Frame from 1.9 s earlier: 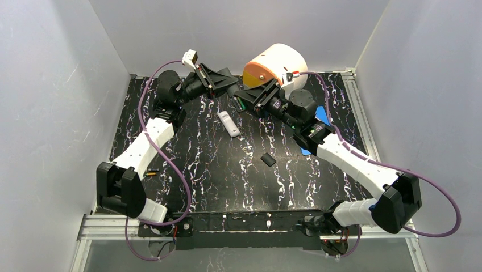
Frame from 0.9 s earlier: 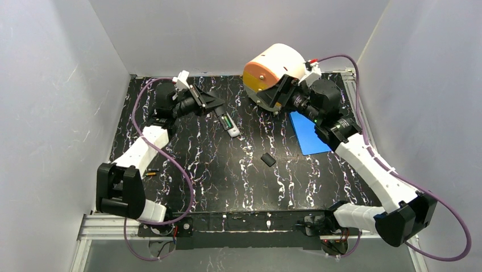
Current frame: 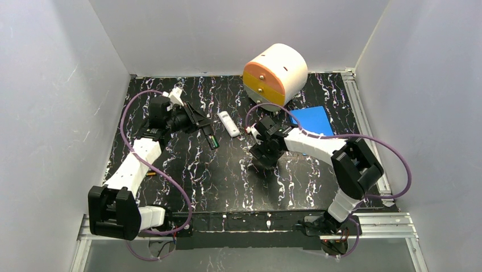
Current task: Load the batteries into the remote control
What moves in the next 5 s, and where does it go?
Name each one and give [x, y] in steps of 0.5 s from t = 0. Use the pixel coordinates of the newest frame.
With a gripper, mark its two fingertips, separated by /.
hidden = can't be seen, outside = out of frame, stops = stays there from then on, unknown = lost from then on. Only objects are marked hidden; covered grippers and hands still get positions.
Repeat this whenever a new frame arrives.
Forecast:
black remote control: [207, 133] [207, 133] [207, 133] [215, 131] [222, 126] stops
robot's left gripper: [210, 122]/[211, 121] [210, 122]/[211, 121] [211, 122]/[212, 121] [219, 121]/[219, 120] [225, 114]/[226, 113] [227, 112]/[227, 111] stops
robot's right gripper: [265, 167]/[278, 155] [266, 168]/[275, 159] [266, 166]/[273, 160] [258, 152]/[265, 148] [238, 139]/[245, 135] [229, 143]/[236, 139] stops

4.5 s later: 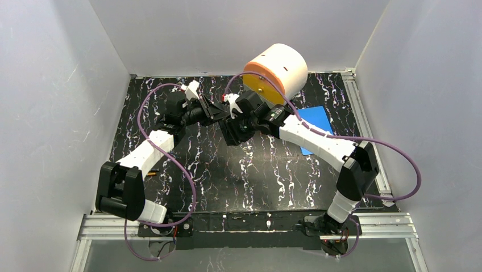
black remote control: [225, 126] [225, 126] [225, 126] [225, 125] [225, 125] [226, 125] [227, 126] [227, 126] [228, 123] [232, 114] [231, 99]
small black battery cover: hidden hidden hidden hidden hidden hidden hidden hidden hidden [238, 123] [237, 108]
robot's left gripper: [228, 115]/[229, 114] [229, 115]/[230, 114] [228, 115]/[229, 114] [230, 114]/[231, 113] [231, 114]/[231, 114] [232, 115]/[233, 114] [235, 118]/[235, 117] [237, 118]/[237, 117] [237, 118]/[237, 117] [238, 108]/[238, 107] [234, 89]/[234, 88]
robot's right gripper: [227, 144]/[234, 139] [227, 143]/[234, 139] [226, 143]/[234, 139] [228, 142]/[235, 138] [227, 142]/[234, 138] [227, 143]/[236, 139] [231, 144]/[240, 139] [232, 144]/[242, 138] [228, 142]/[243, 133] [236, 121]/[255, 118] [243, 103]/[252, 112]

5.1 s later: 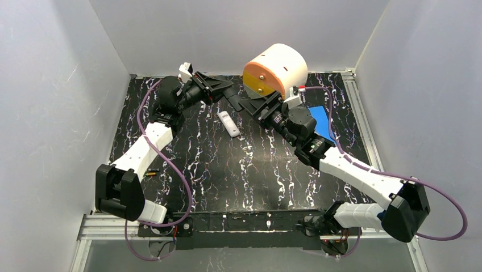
black remote control: [230, 95] [228, 91] [226, 86] [221, 81] [227, 90] [233, 104] [233, 106] [233, 106] [240, 112] [251, 126] [265, 147]
small black battery cover: [236, 104] [235, 100] [233, 96] [231, 89] [235, 101] [236, 117] [234, 121] [233, 121] [241, 126] [253, 137] [269, 155]
robot's left gripper: [232, 85]/[232, 83] [232, 82]/[231, 80] [228, 78]/[228, 76] [221, 72]/[221, 70] [231, 80]/[231, 79] [239, 96]/[239, 94] [240, 97]/[240, 96] [240, 96]/[240, 95] [232, 103]/[235, 95] [190, 140]/[207, 130] [185, 153]/[203, 143]
robot's right gripper: [241, 101]/[247, 109] [237, 98]/[238, 102] [232, 93]/[233, 95] [225, 86]/[226, 88] [221, 89]/[223, 92] [238, 94]/[243, 101] [234, 112]/[236, 113] [231, 110]/[232, 111] [233, 113]/[233, 113] [257, 141]/[258, 141] [271, 148]/[273, 148]

